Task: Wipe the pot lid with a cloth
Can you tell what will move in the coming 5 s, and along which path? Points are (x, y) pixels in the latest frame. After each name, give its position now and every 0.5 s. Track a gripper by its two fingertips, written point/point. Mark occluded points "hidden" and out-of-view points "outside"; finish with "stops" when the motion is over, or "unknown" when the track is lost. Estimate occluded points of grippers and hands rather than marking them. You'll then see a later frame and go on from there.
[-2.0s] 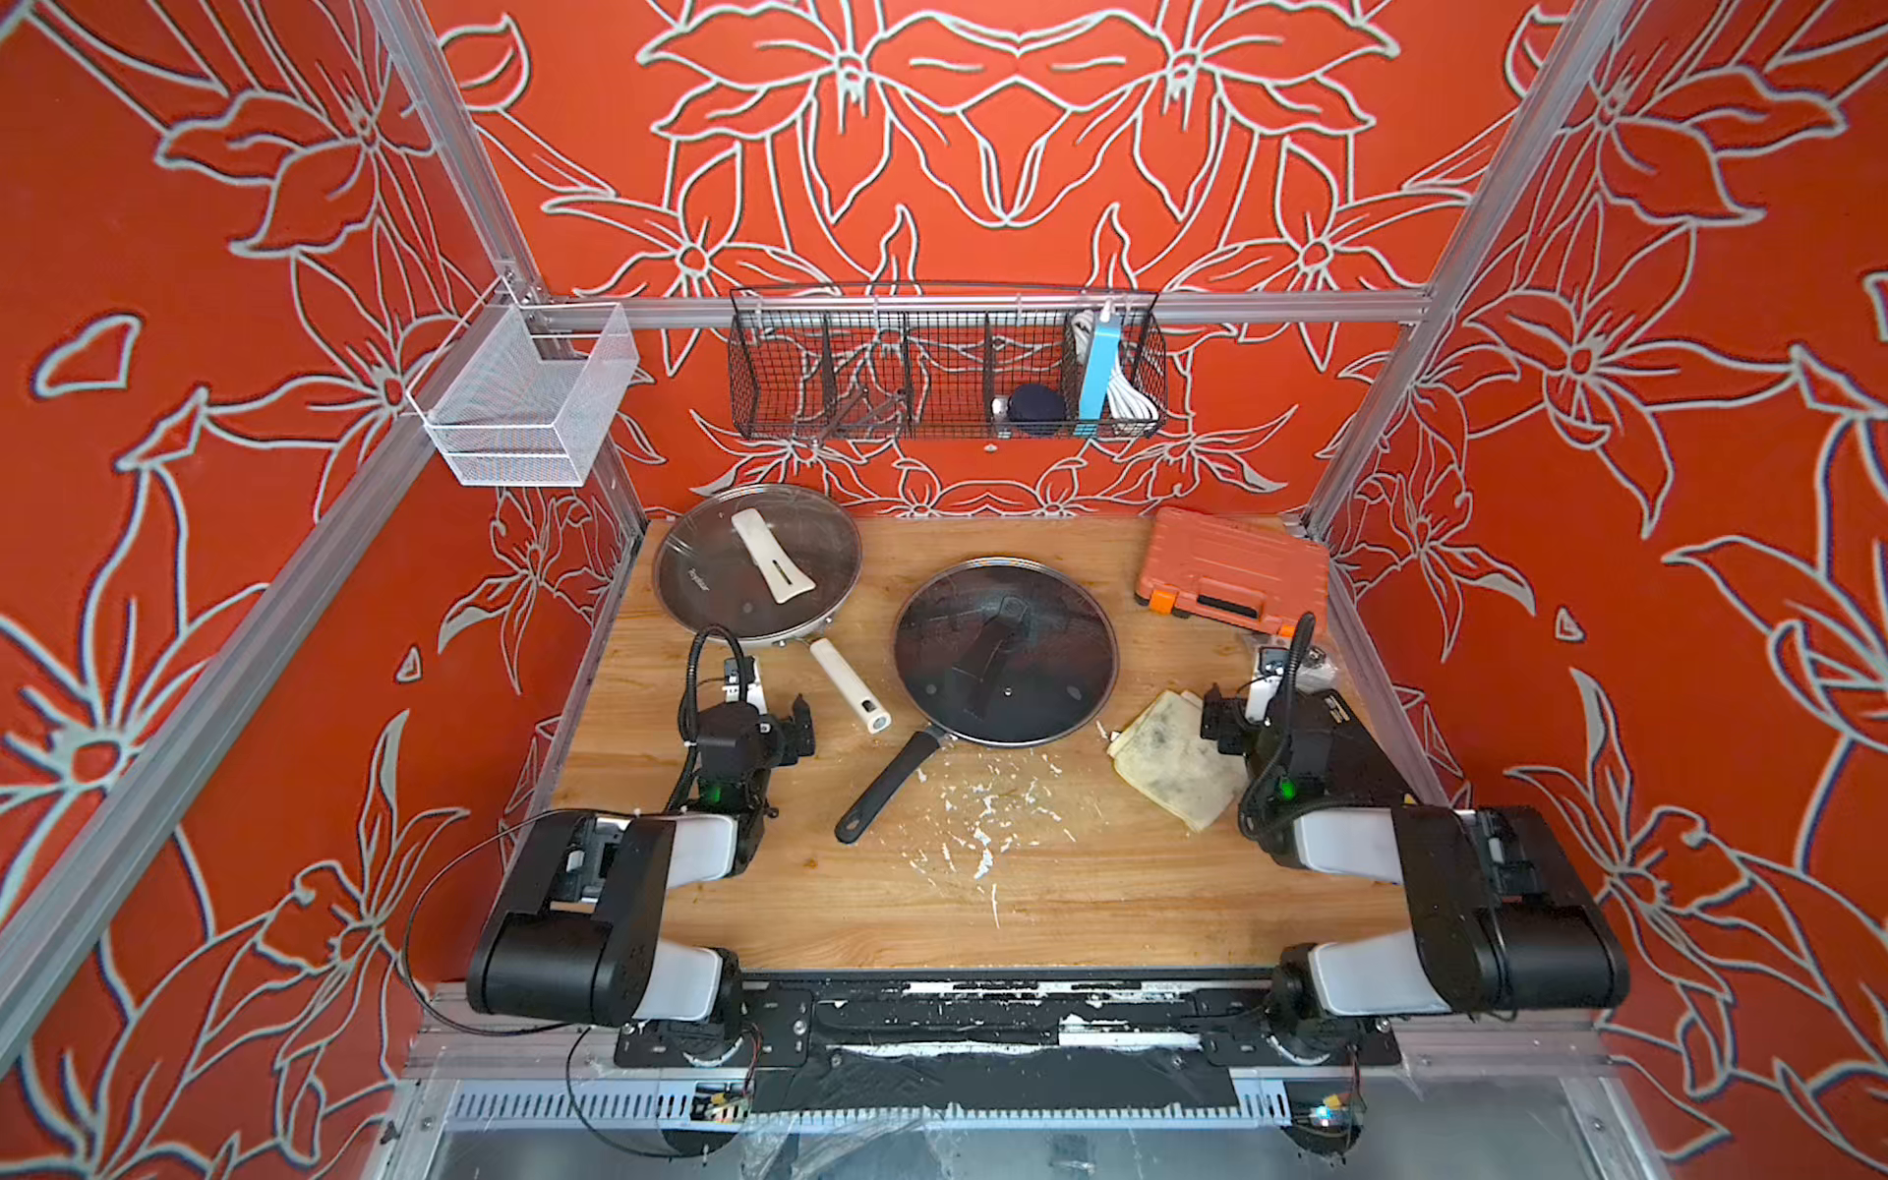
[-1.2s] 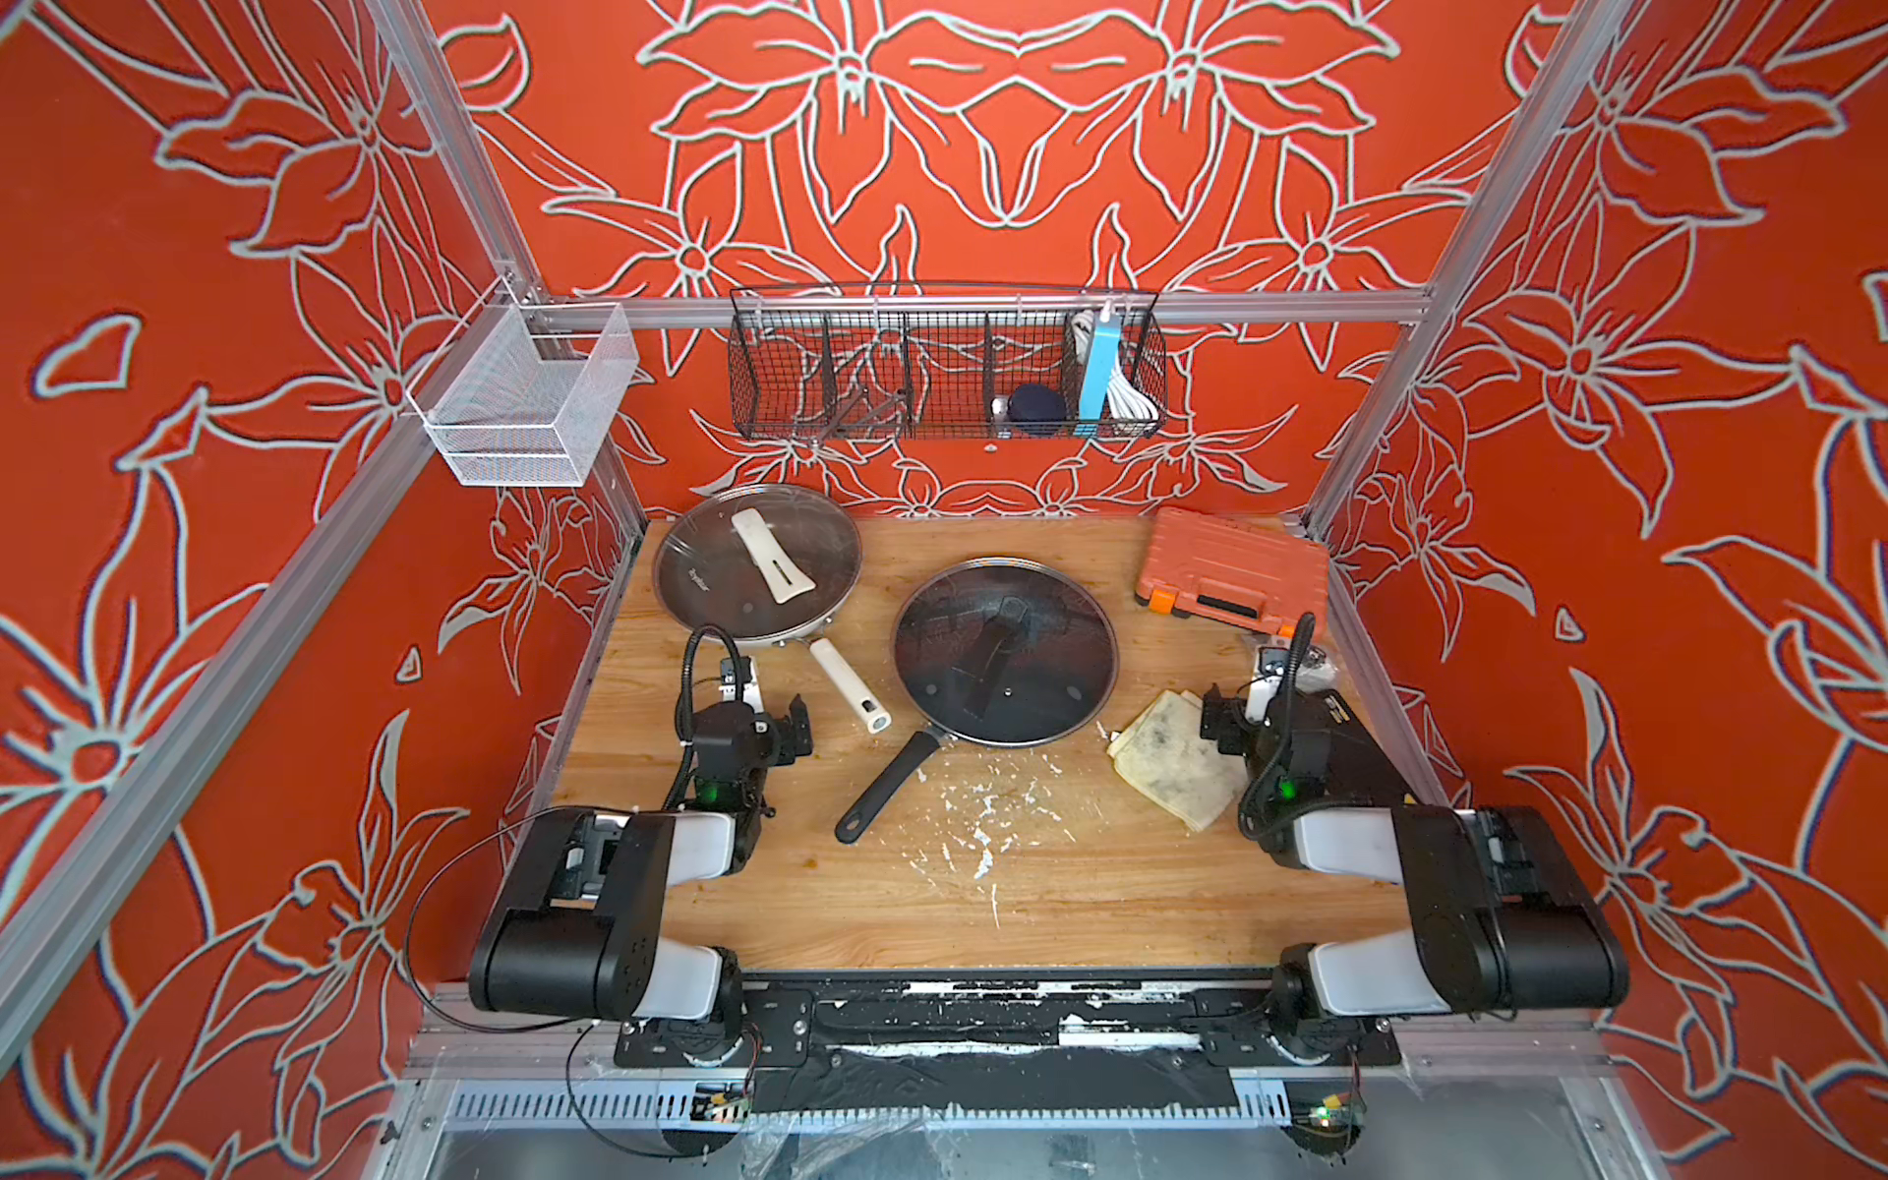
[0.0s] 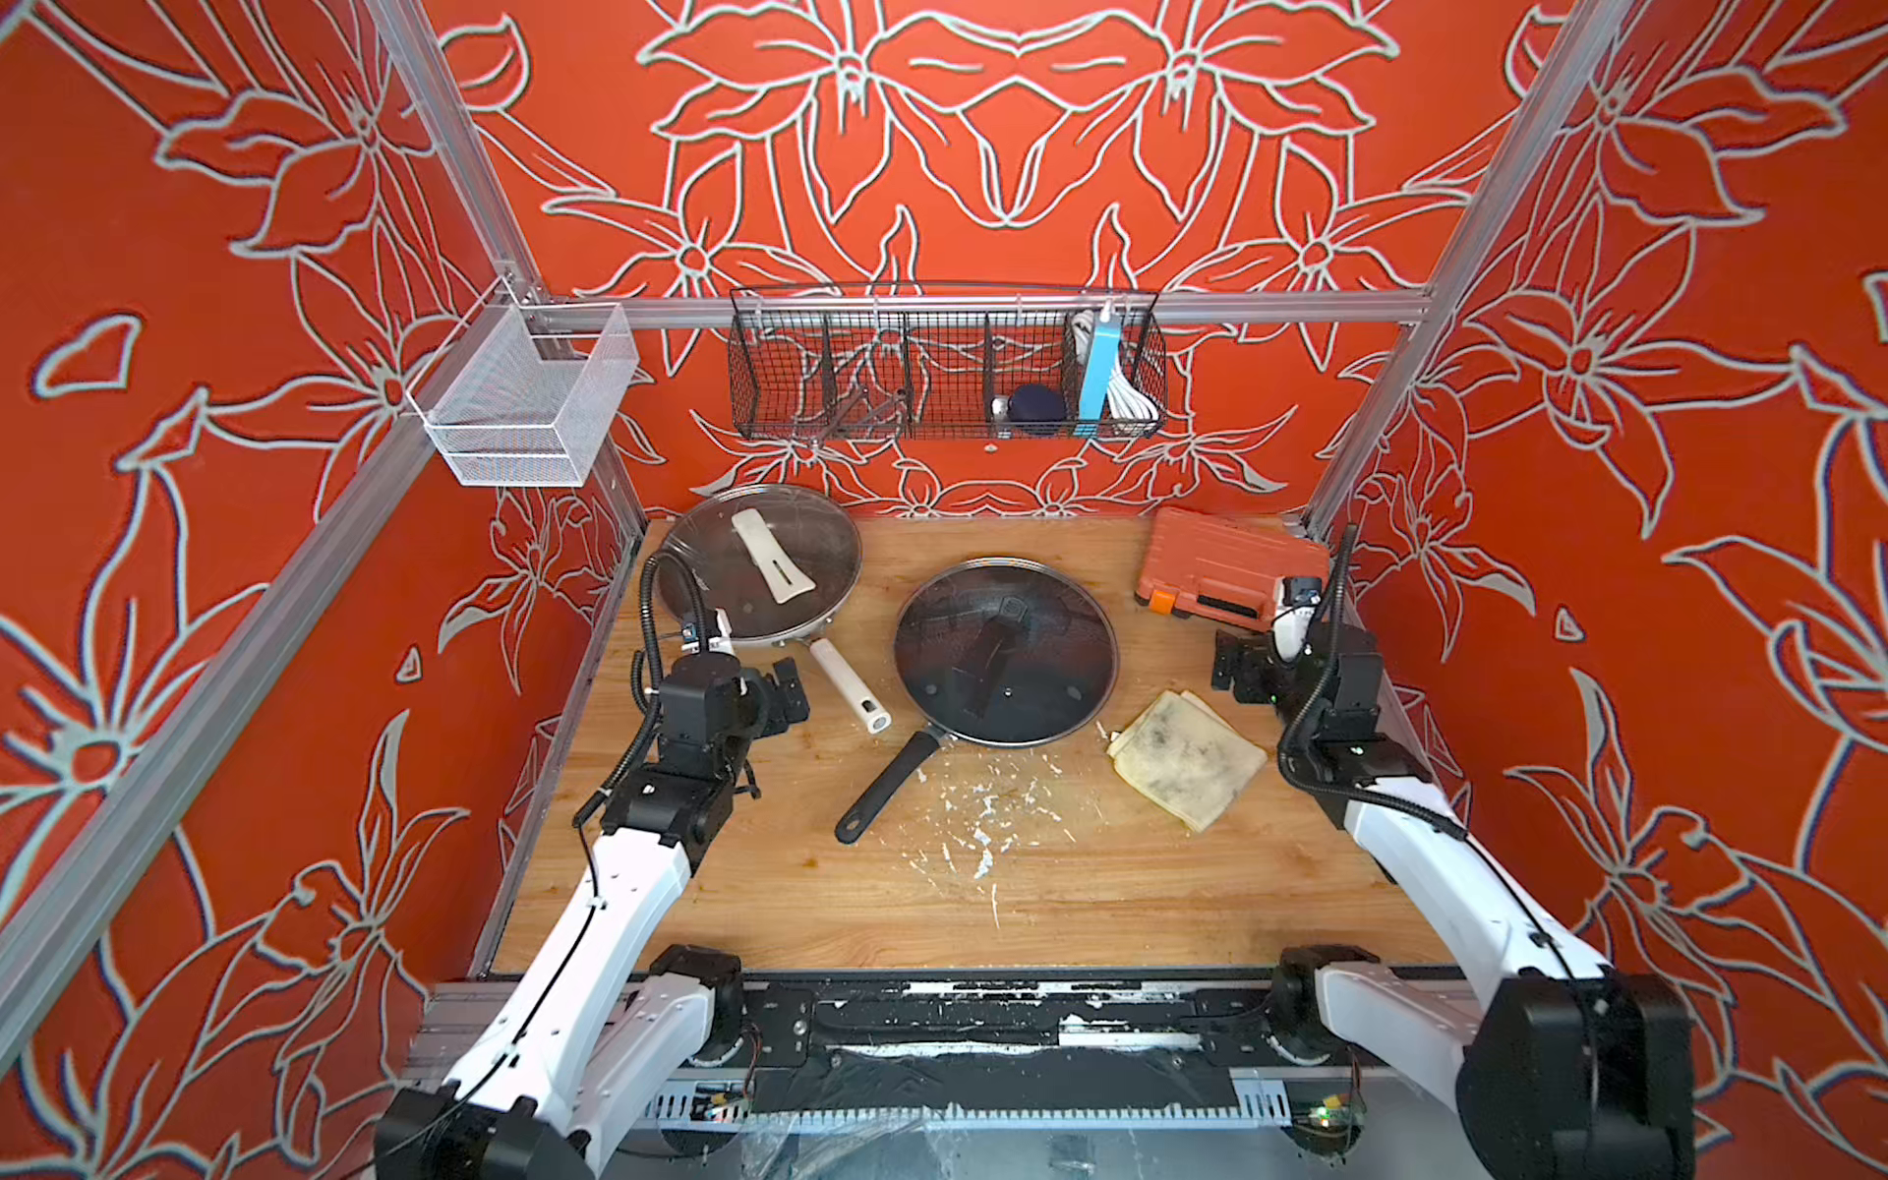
left gripper: (770, 664)/(794, 661) (808, 646)/(826, 646) (901, 652)/(900, 673) (972, 638)/(958, 667) (1030, 611)/(1006, 637) (1030, 621)/(1000, 644) (1026, 627)/(997, 644) (1022, 630)/(999, 643) (1021, 631)/(1000, 643) (1021, 622)/(1002, 634) (996, 623)/(981, 633)
right gripper: (1218, 640)/(1248, 634) (1189, 664)/(1207, 649) (1170, 714)/(1173, 685) (1166, 748)/(1160, 711) (1171, 770)/(1162, 732) stops

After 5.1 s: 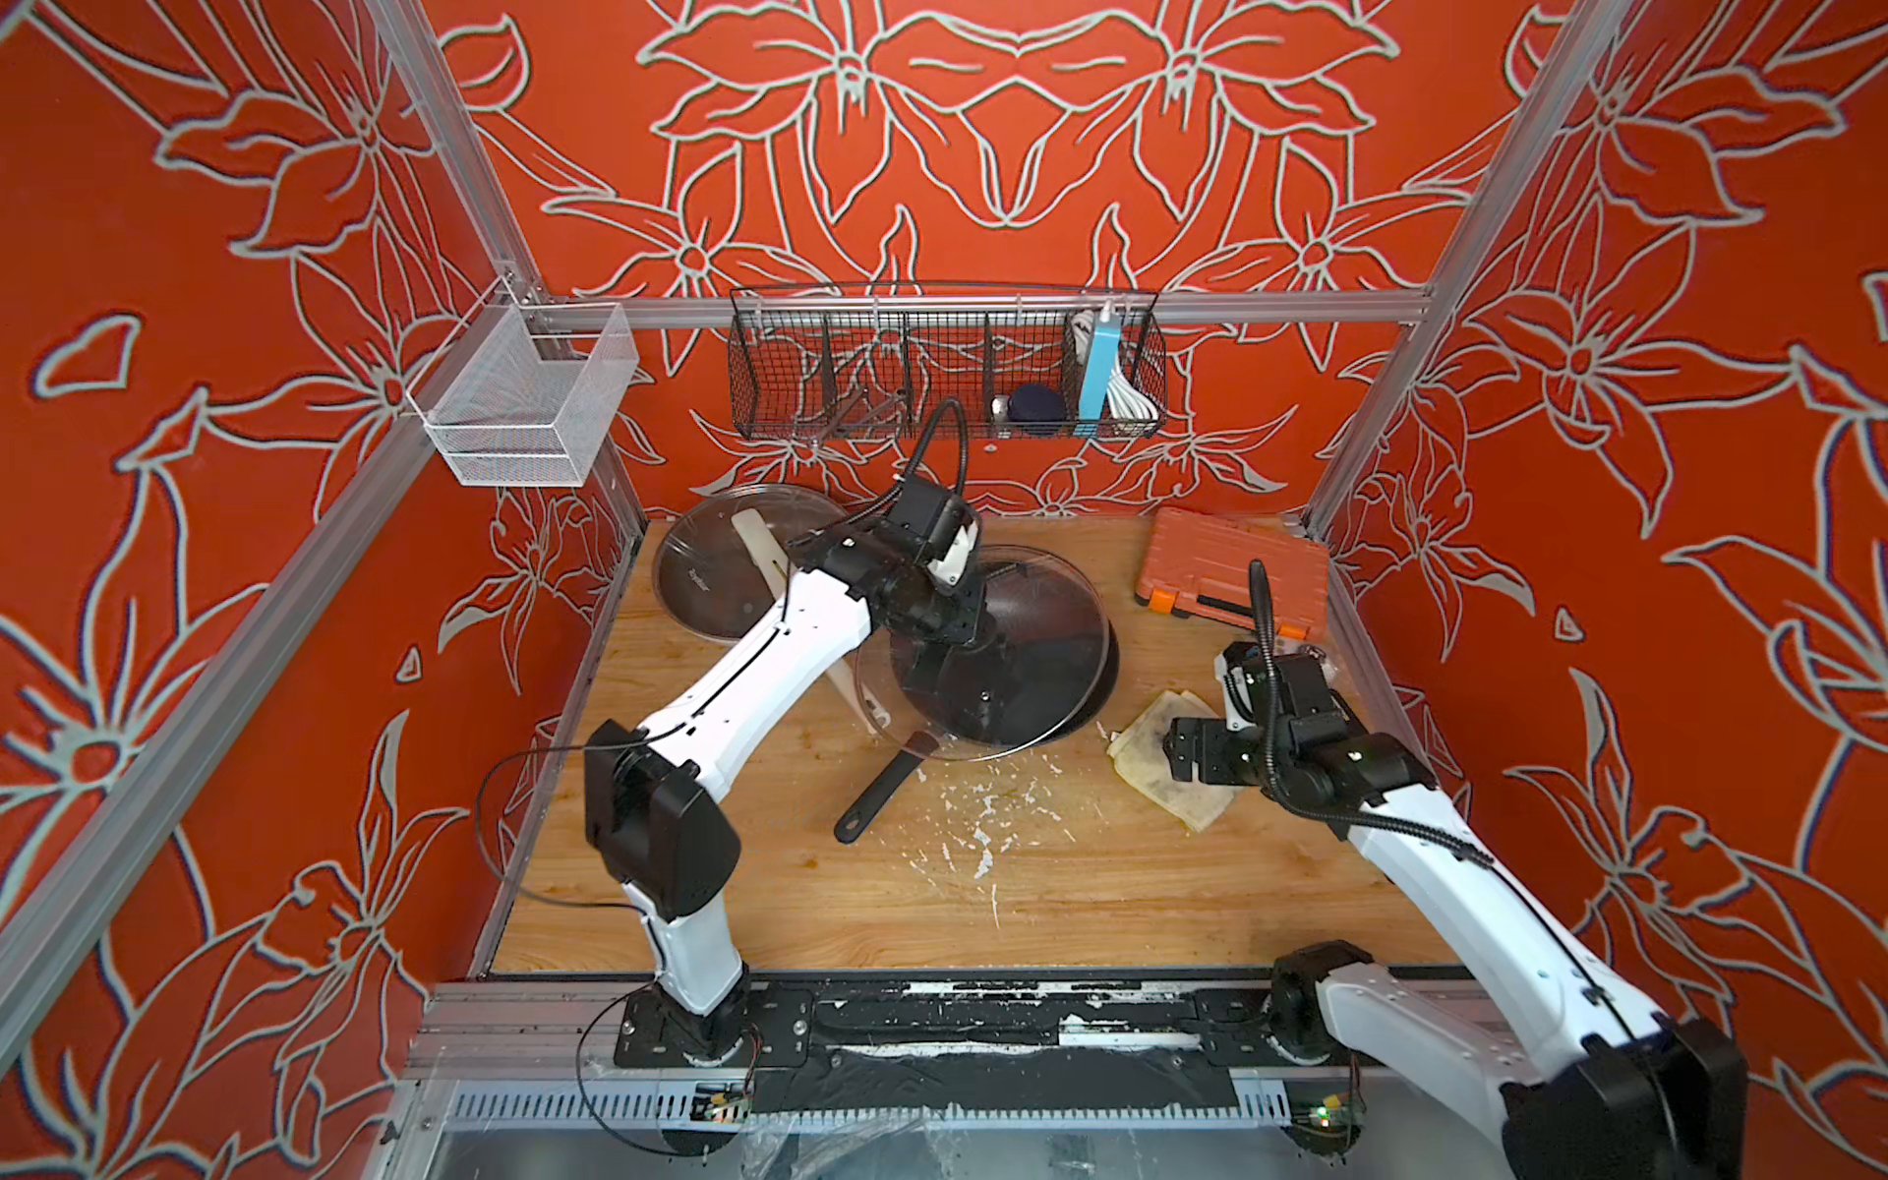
glass pot lid with black handle: (1000, 649) (1005, 643) (1009, 638) (1013, 629) (1017, 617) (1021, 605) (1038, 572) (1044, 546) (1052, 539) stops
pale yellow cloth: (1186, 758) (1186, 760) (1186, 763) (1184, 758) (1181, 743) (1177, 729) (1145, 611) (1068, 540) (1058, 550) (1063, 525) (1071, 561)
left gripper: (988, 625)/(973, 634) (985, 616)/(972, 627) (981, 607)/(971, 621) (980, 598)/(973, 613) (983, 590)/(977, 605) (985, 581)/(982, 596) (1006, 558)/(1003, 572) (1015, 540)/(1015, 555) stops
right gripper: (1174, 776)/(1165, 737) (1166, 769)/(1158, 732) (1158, 762)/(1152, 726) (1158, 753)/(1153, 721) (1171, 739)/(1168, 718) (1183, 726)/(1183, 714) (1153, 625)/(1153, 614) (1083, 560)/(1086, 540) (1072, 563)/(1073, 542) (1076, 536)/(1079, 513) (1085, 570)/(1088, 550)

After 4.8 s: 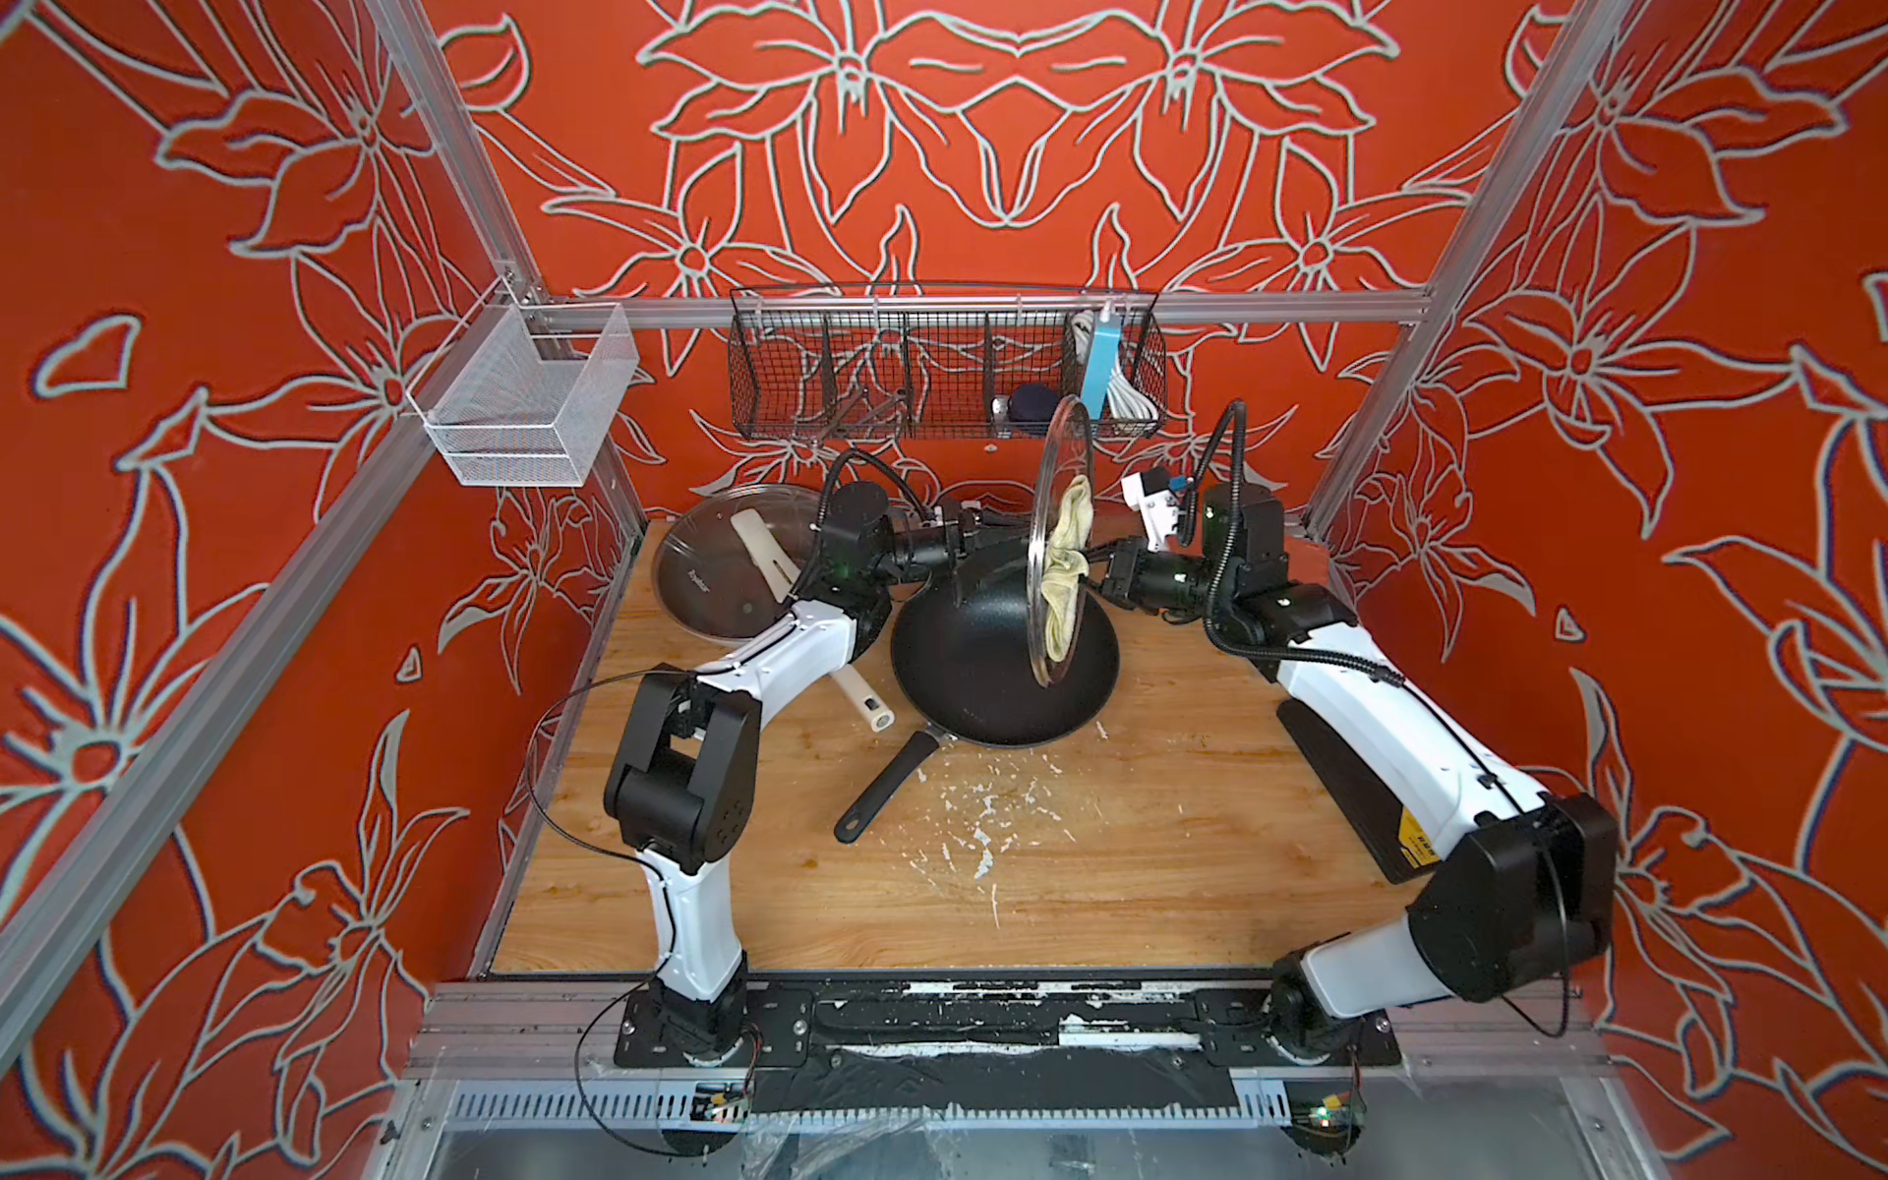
pale yellow cloth: (1065, 566) (1083, 552) (1093, 531) (1109, 533) (1112, 544) (1108, 559) (1104, 573) (1105, 594) (1105, 605) (1098, 594) (1092, 584)
right gripper: (1080, 575)/(1083, 555) (1094, 559)/(1097, 542) (1101, 537)/(1104, 522) (1118, 541)/(1121, 527) (1121, 552)/(1124, 537) (1117, 566)/(1120, 551) (1113, 579)/(1116, 565) (1114, 601)/(1117, 586) (1114, 614)/(1117, 598) (1108, 603)/(1111, 586) (1103, 593)/(1106, 573)

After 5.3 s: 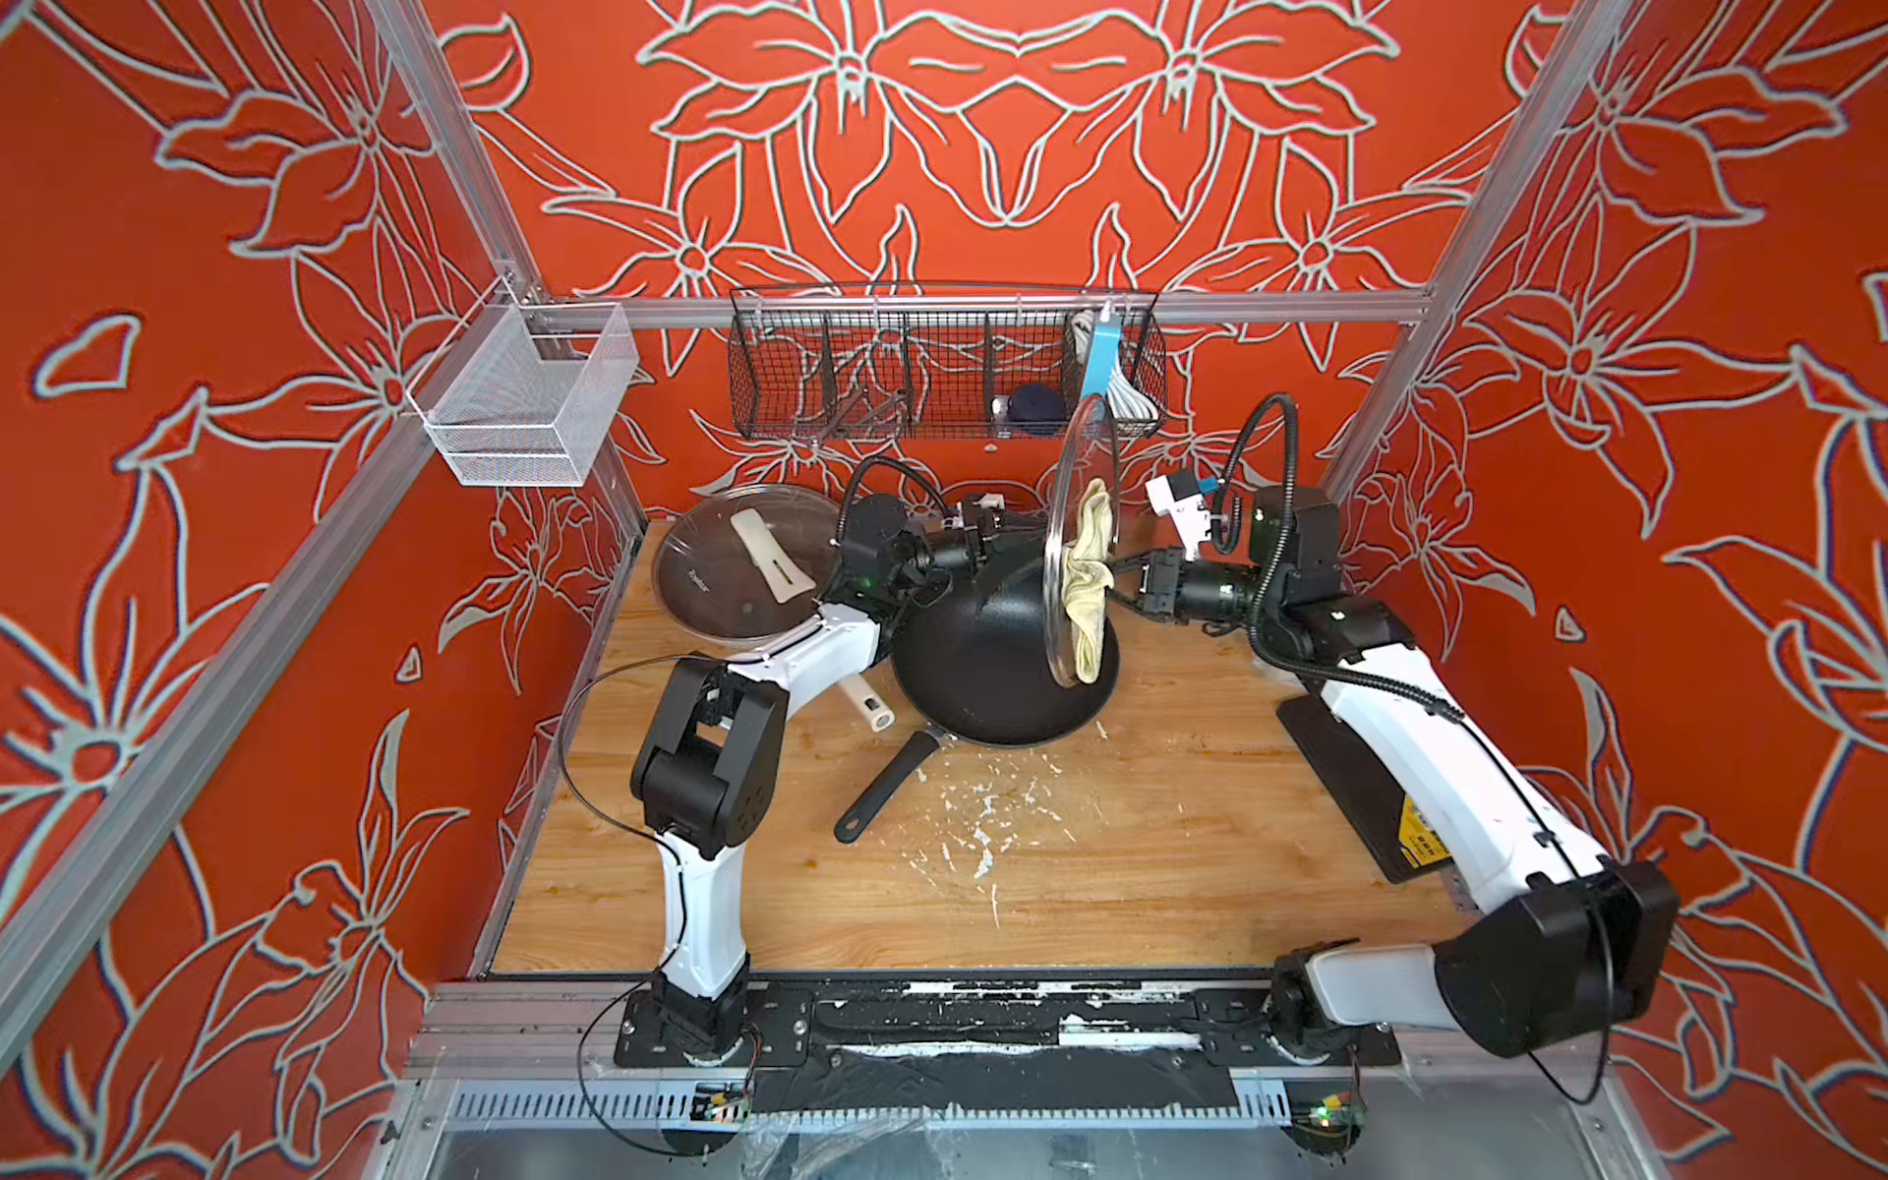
pale yellow cloth: (1089, 578) (1103, 630) (1089, 581) (1097, 637) (1086, 605) (1089, 634) (1082, 599) (1080, 593) (1083, 602) (1089, 623) (1095, 644)
right gripper: (1100, 587)/(1103, 566) (1116, 634)/(1119, 616) (1103, 590)/(1106, 569) (1109, 640)/(1112, 622) (1097, 608)/(1100, 590) (1103, 637)/(1103, 619) (1094, 600)/(1097, 581) (1094, 595)/(1095, 575) (1097, 605)/(1098, 585) (1102, 624)/(1104, 605) (1107, 644)/(1110, 626)

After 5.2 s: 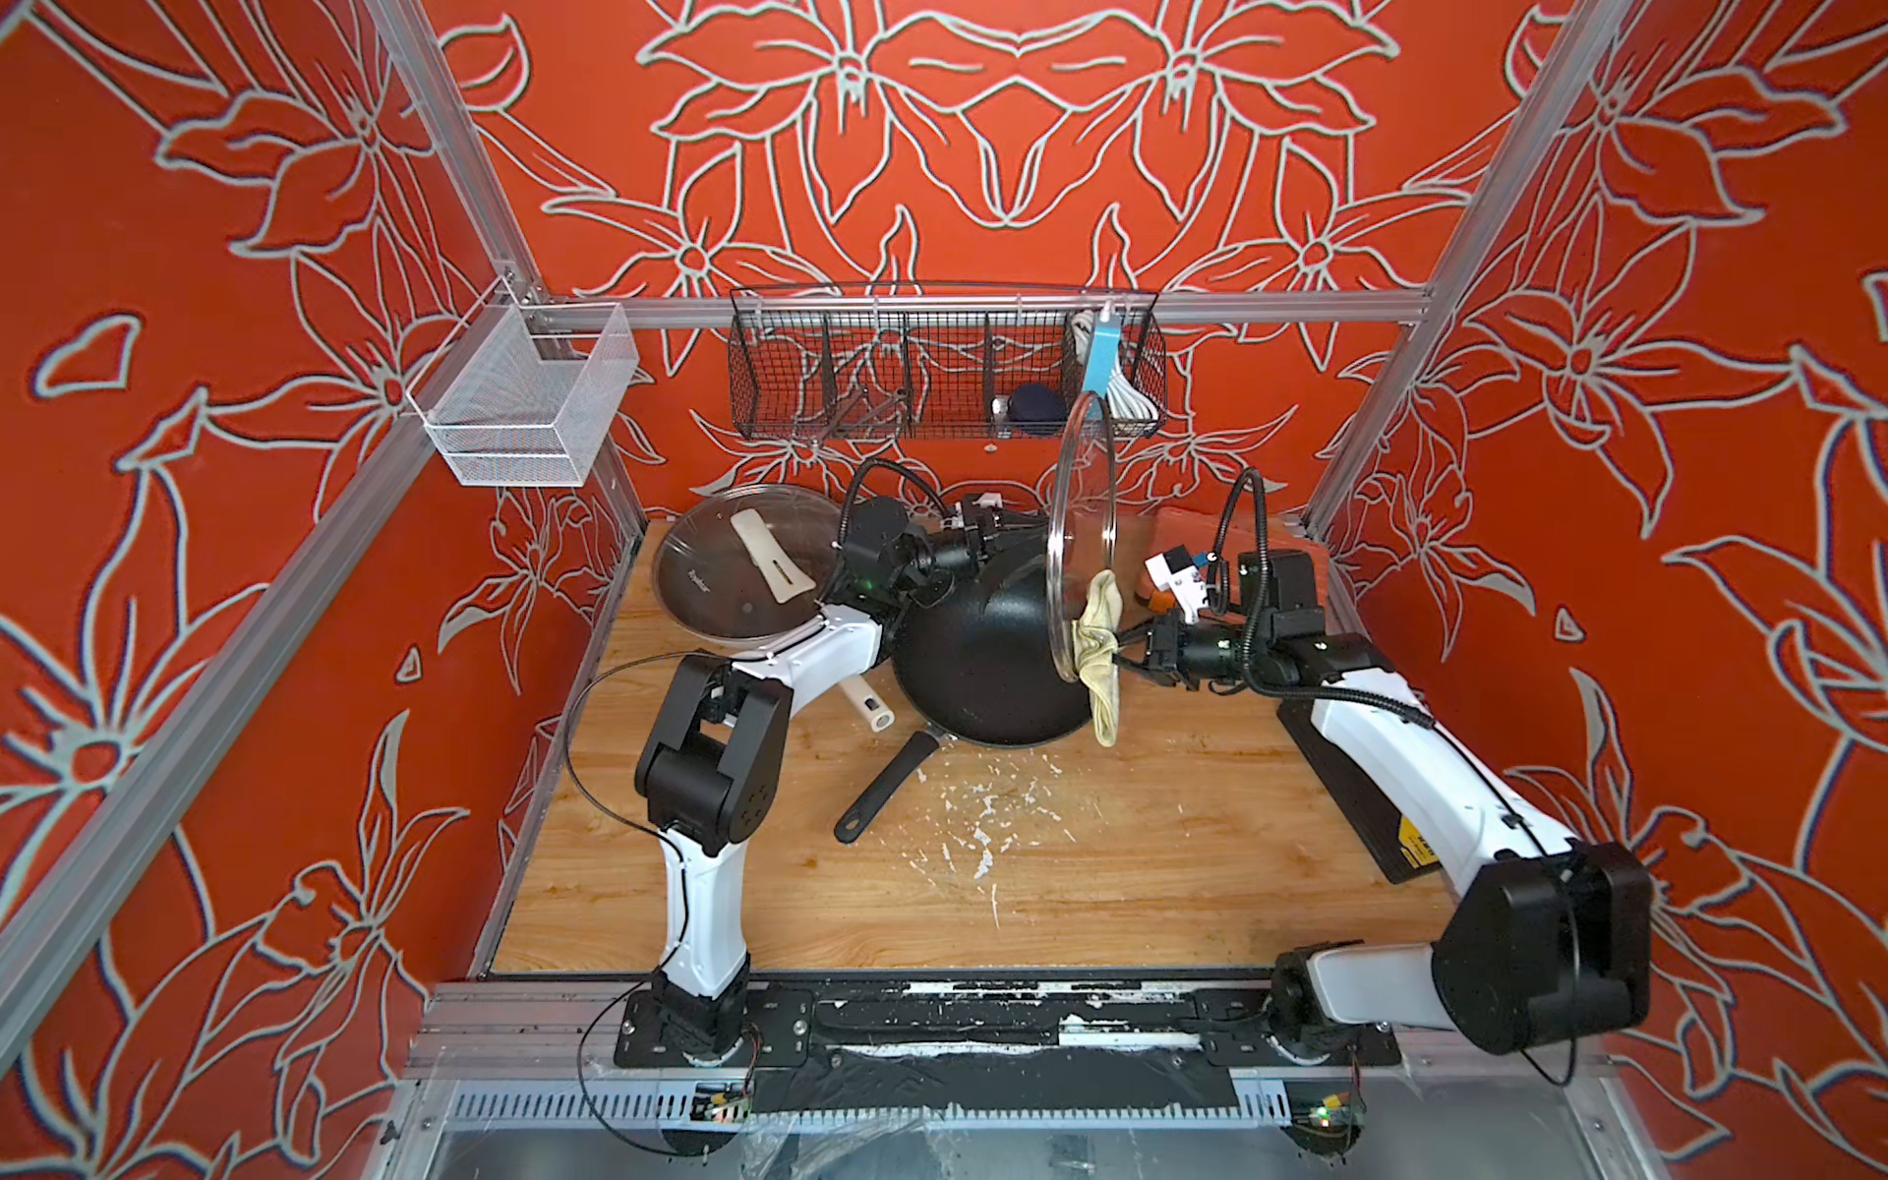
pale yellow cloth: (1097, 652) (1091, 595) (1085, 590) (1081, 565) (1081, 522) (1085, 515) (1089, 522) (1094, 530) (1098, 501) (1099, 526) (1105, 531)
right gripper: (1109, 652)/(1112, 634) (1107, 601)/(1108, 579) (1101, 594)/(1101, 573) (1096, 568)/(1096, 549) (1094, 528)/(1096, 507) (1097, 520)/(1100, 500) (1101, 526)/(1104, 507) (1105, 533)/(1108, 515) (1110, 506)/(1113, 486) (1110, 529)/(1113, 512) (1115, 536)/(1118, 520)

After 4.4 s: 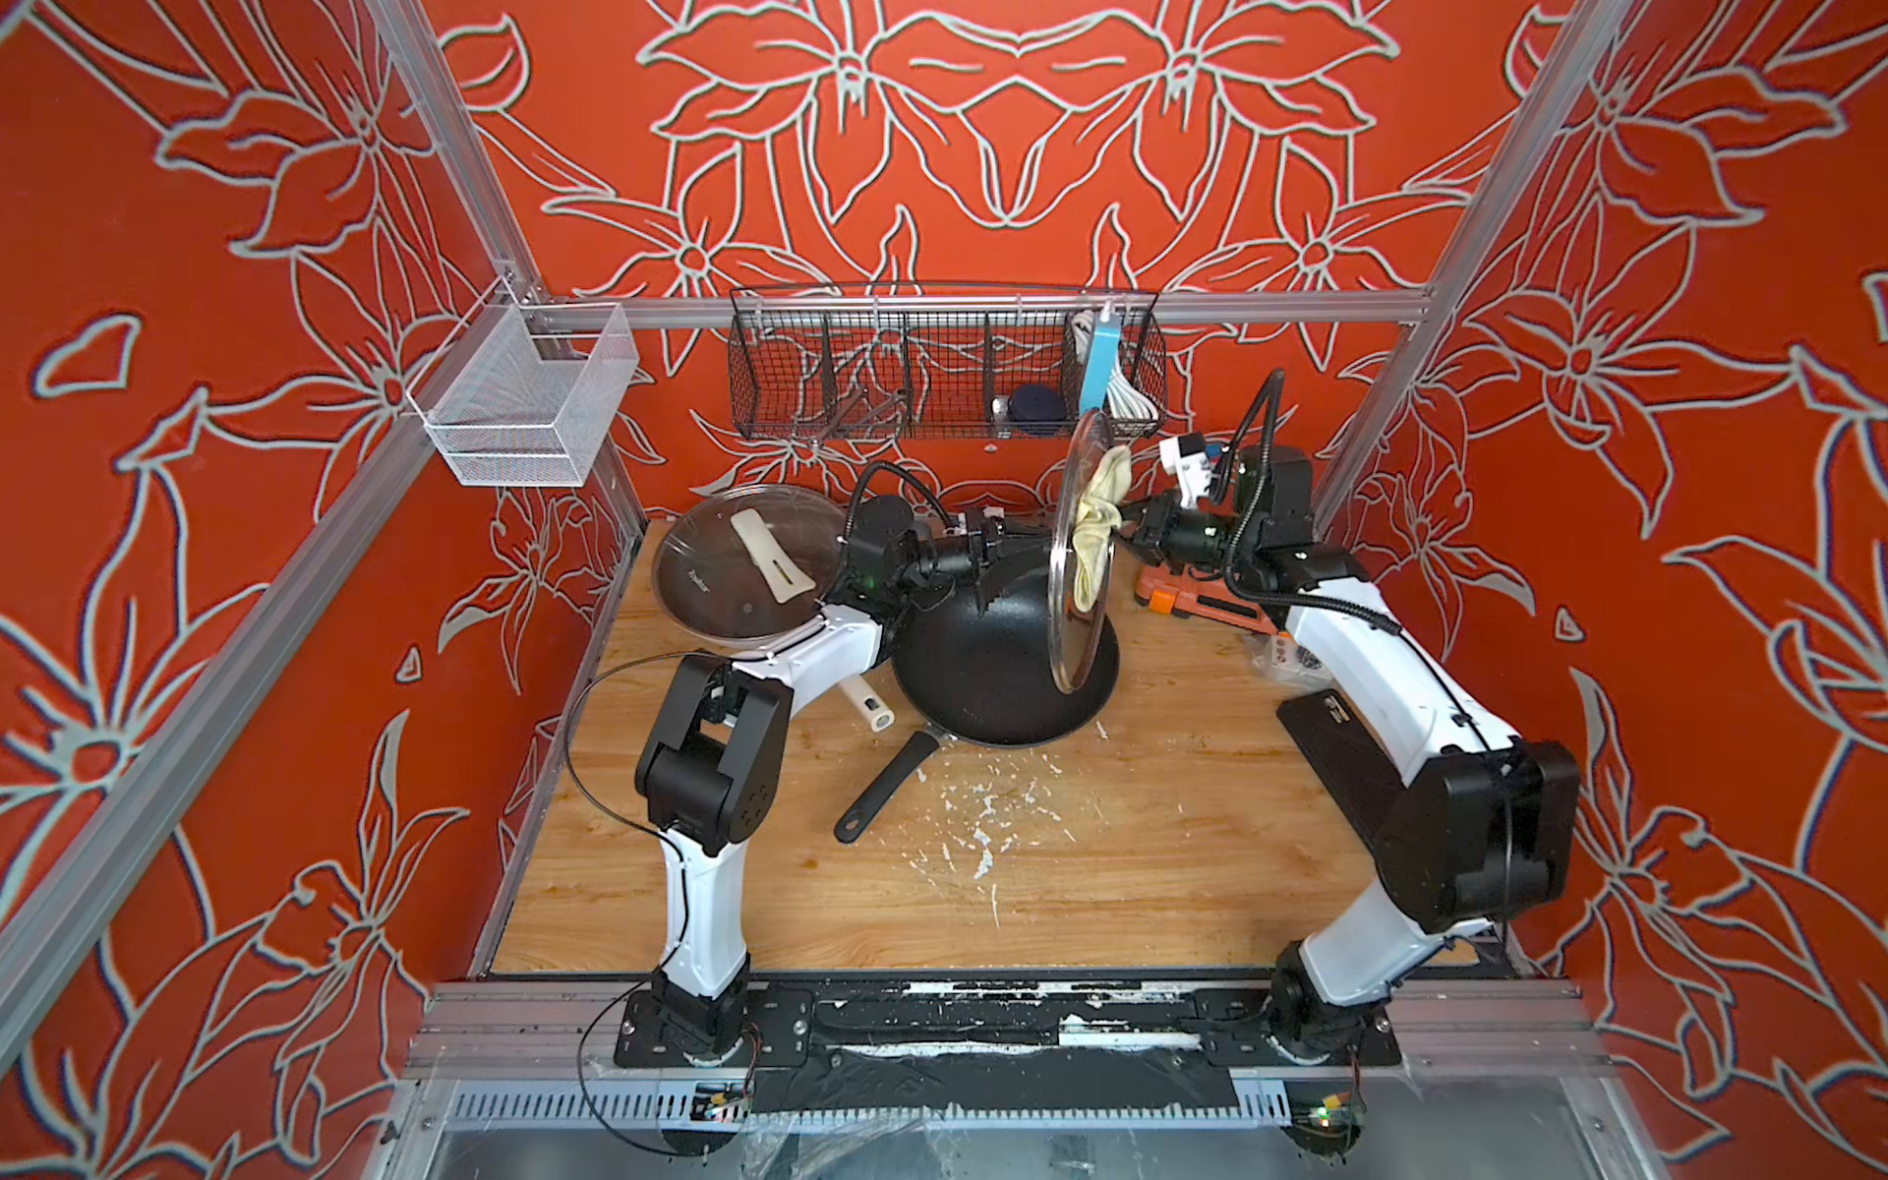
pale yellow cloth: (1097, 525) (1104, 530) (1109, 530) (1107, 513) (1108, 551) (1107, 562) (1109, 599) (1094, 626) (1089, 643) (1084, 634) (1086, 655)
right gripper: (1109, 528)/(1112, 510) (1114, 535)/(1117, 519) (1118, 536)/(1121, 521) (1118, 519)/(1121, 502) (1118, 557)/(1121, 541) (1116, 570)/(1119, 556) (1118, 608)/(1121, 593) (1106, 632)/(1109, 615) (1101, 647)/(1104, 629) (1098, 637)/(1099, 617) (1097, 655)/(1100, 637)

